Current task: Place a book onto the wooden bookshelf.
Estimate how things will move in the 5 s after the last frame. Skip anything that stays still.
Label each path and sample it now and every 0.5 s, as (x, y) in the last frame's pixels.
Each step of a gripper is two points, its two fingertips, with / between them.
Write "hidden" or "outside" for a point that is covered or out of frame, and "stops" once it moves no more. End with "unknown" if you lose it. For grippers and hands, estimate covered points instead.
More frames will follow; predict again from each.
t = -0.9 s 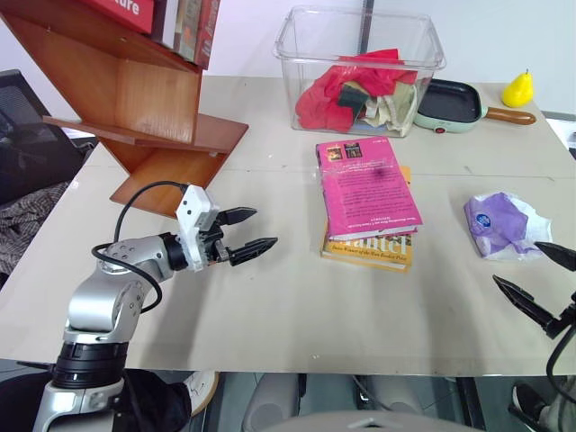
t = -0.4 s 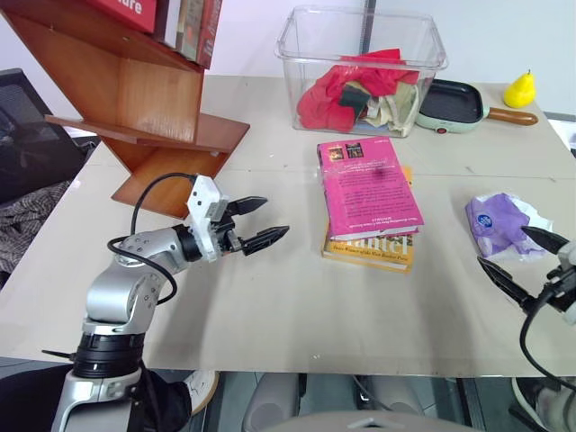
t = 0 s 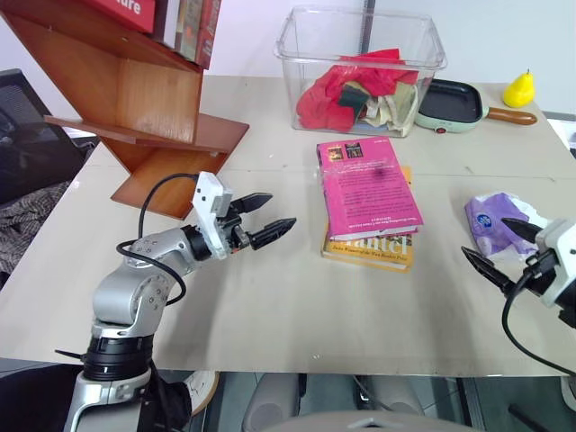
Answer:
pink book: (367, 186) (367, 186) (367, 186) (358, 186) (348, 187) (347, 187) (347, 187) (347, 187) (353, 176) (368, 149) (360, 92)
left gripper: (273, 195)/(296, 220) (270, 193)/(296, 200) (266, 205)/(289, 205) (243, 203)/(264, 222) (241, 200)/(258, 236) (239, 201)/(259, 218) (274, 201)/(289, 192) (307, 205)/(318, 184) (325, 192)/(331, 181) (332, 171)/(337, 162) (292, 119)/(306, 132)
right gripper: (501, 219)/(461, 247) (452, 175)/(445, 179) (416, 174)/(411, 178) (402, 178)/(398, 183) (393, 182)/(389, 186) (425, 187)/(416, 200) (458, 226)/(435, 275) (472, 241)/(439, 296) (475, 236)/(436, 290) (467, 224)/(429, 274) (463, 183)/(428, 229)

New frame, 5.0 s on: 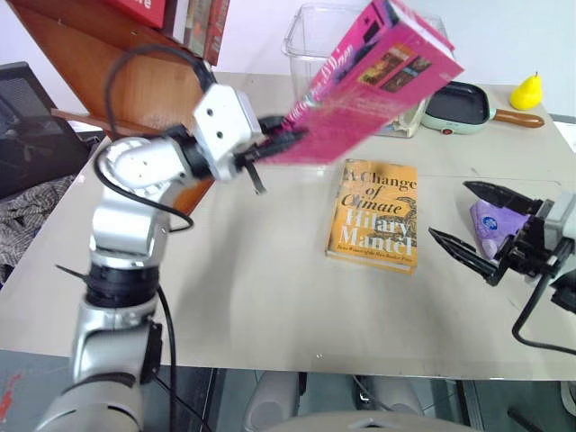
pink book: (360, 92) (164, 79) (126, 97) (116, 114) (119, 121) (120, 122) (120, 122) (120, 122) (121, 120) stops
left gripper: (292, 119)/(306, 132) (110, 58)/(108, 88) (55, 78)/(63, 105) (50, 68)/(74, 123) (79, 123)/(92, 139) (61, 133)/(71, 137) (145, 165)/(155, 169) (236, 187)/(242, 190) (240, 182)/(249, 187) (243, 178)/(256, 184) (240, 192)/(262, 206)
right gripper: (463, 183)/(428, 229) (424, 164)/(399, 212) (423, 163)/(398, 213) (419, 167)/(394, 217) (413, 168)/(390, 218) (411, 173)/(391, 223) (413, 175)/(394, 224) (419, 176)/(398, 225) (425, 182)/(403, 230) (432, 188)/(409, 235) (442, 209)/(419, 252)

